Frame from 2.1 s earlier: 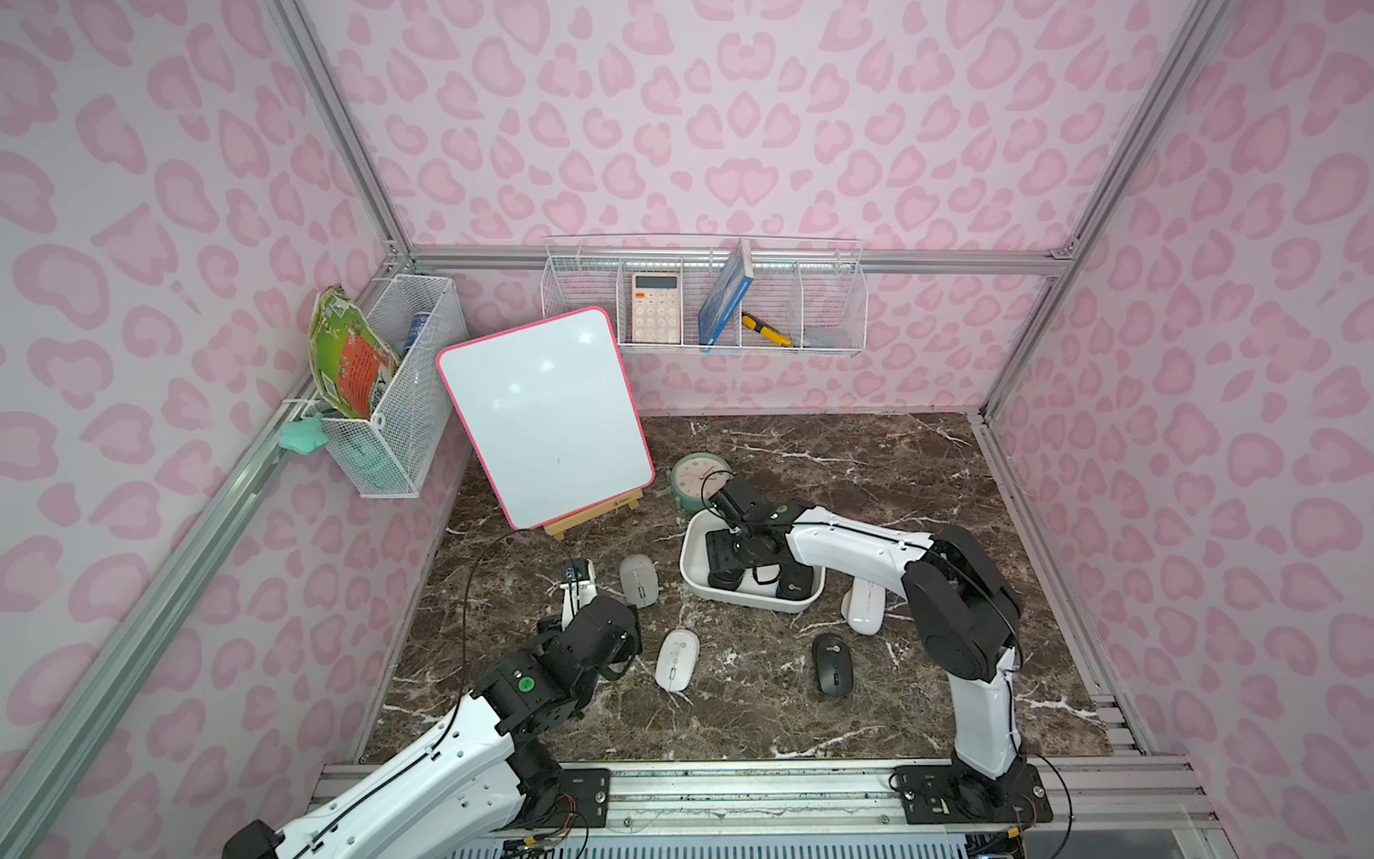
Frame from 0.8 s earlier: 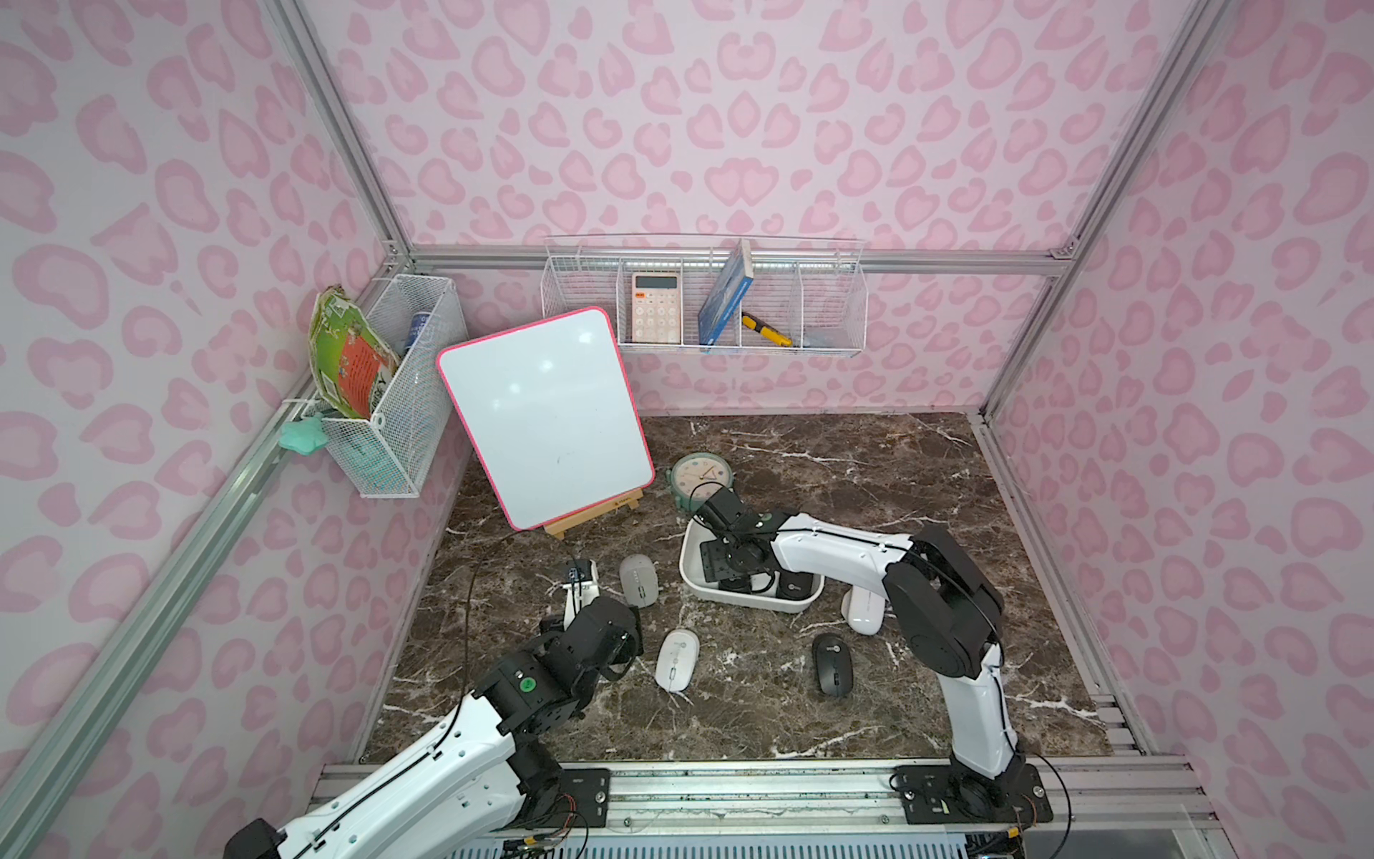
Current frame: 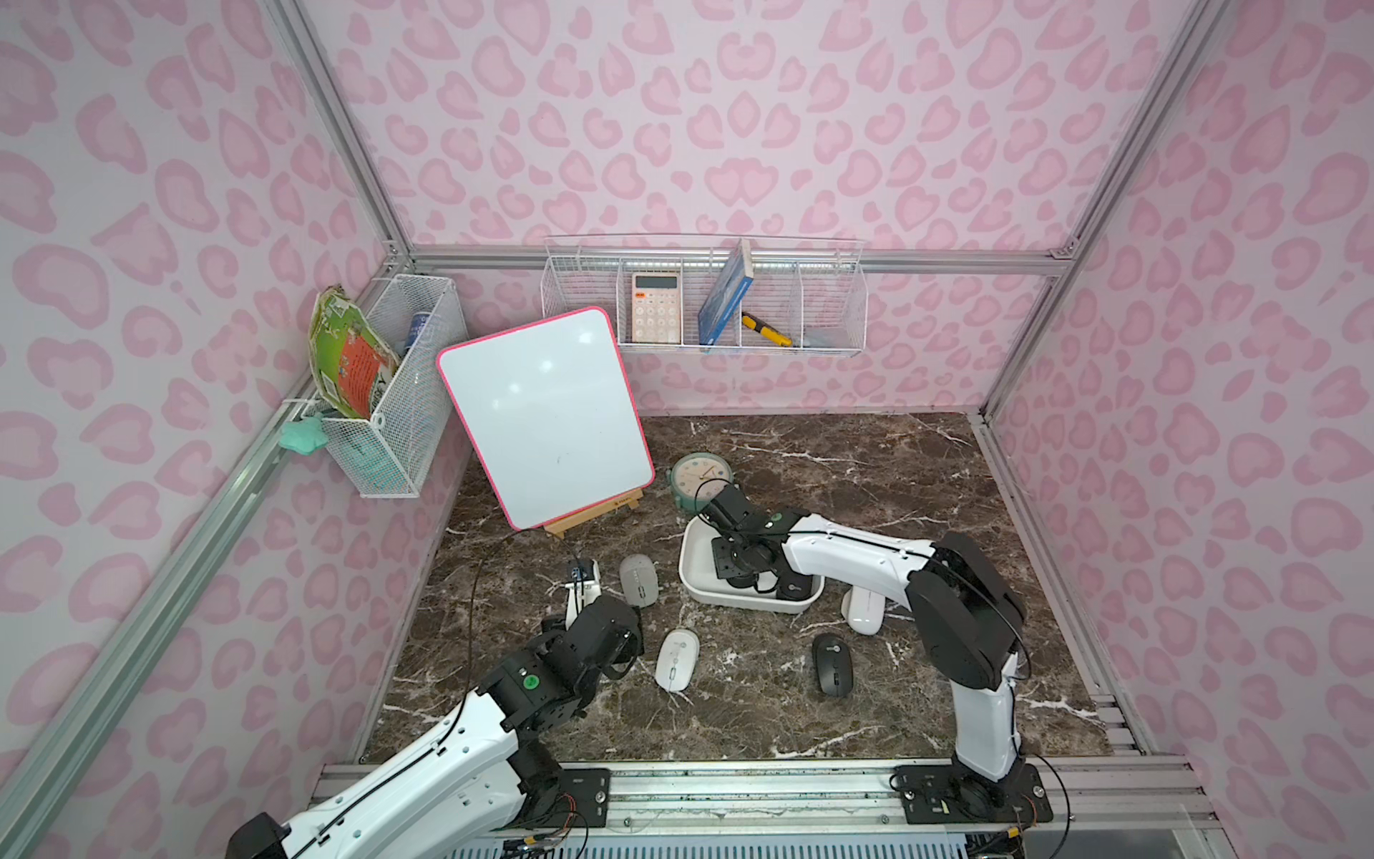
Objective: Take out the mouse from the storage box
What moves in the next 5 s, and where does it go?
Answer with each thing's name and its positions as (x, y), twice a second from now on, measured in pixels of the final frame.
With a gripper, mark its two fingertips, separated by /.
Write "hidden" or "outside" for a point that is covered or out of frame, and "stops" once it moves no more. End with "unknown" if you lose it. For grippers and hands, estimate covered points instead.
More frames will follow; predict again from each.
black computer mouse: (736, 569) (743, 584) (743, 649) (728, 676) stops
left gripper: (560, 629)/(616, 642) (560, 629)/(616, 642) (556, 629)/(612, 642) (554, 629)/(610, 642) (560, 622)/(614, 636) (598, 567)/(649, 585) (670, 538)/(720, 553) (724, 554)/(777, 563) (754, 576)/(807, 584) (758, 580)/(805, 586) (750, 573)/(795, 580)
right gripper: (719, 573)/(756, 567) (726, 593)/(760, 582) (726, 657)/(760, 644) (711, 685)/(745, 670) (709, 687)/(747, 670) (762, 656)/(797, 636) (849, 623)/(868, 594) (876, 627)/(889, 595) stops

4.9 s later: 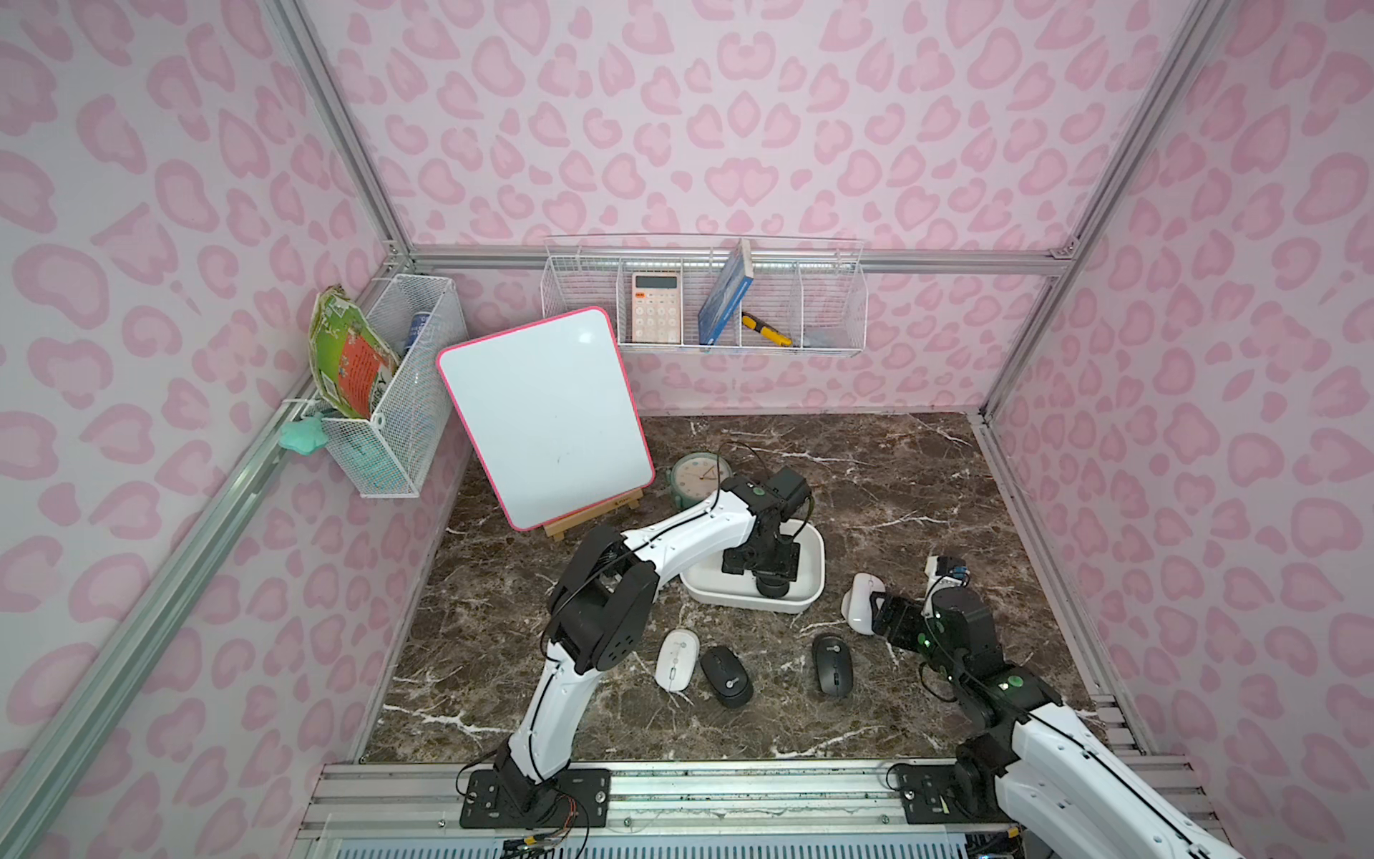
black computer mouse: (773, 578) (771, 576) (764, 569) (756, 562) (748, 562) (746, 602) (764, 651) (774, 661) (784, 672) stops
left gripper: (749, 573)/(794, 580) (751, 573)/(797, 580) (744, 568)/(788, 574) (736, 562)/(780, 569) (727, 562)/(772, 570) (724, 602)/(768, 612) (743, 651)/(786, 661) (754, 660)/(797, 671) (764, 670)/(807, 681) (763, 665)/(811, 677) (709, 623)/(758, 636)

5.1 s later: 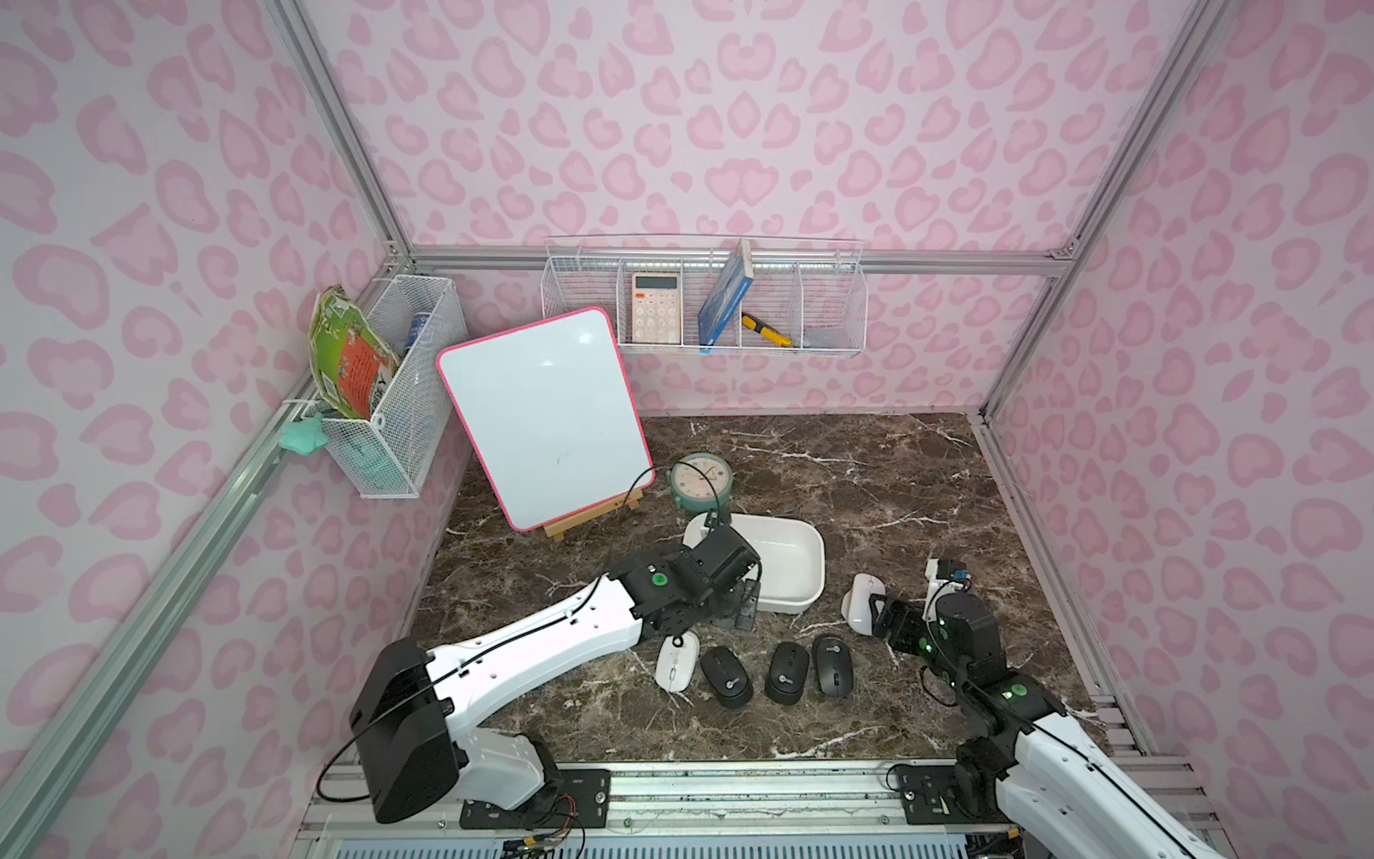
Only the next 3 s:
left gripper: (700, 616)/(749, 629) (588, 565)/(642, 583) (518, 566)/(574, 574) (502, 583)/(559, 580) (492, 580)/(555, 568) (487, 564)/(556, 549) (489, 557)/(559, 542)
right gripper: (874, 631)/(887, 599) (874, 631)/(887, 596) (879, 621)/(888, 587) (896, 590)/(913, 566) (916, 570)/(941, 554) (912, 568)/(942, 555) (906, 562)/(938, 550)

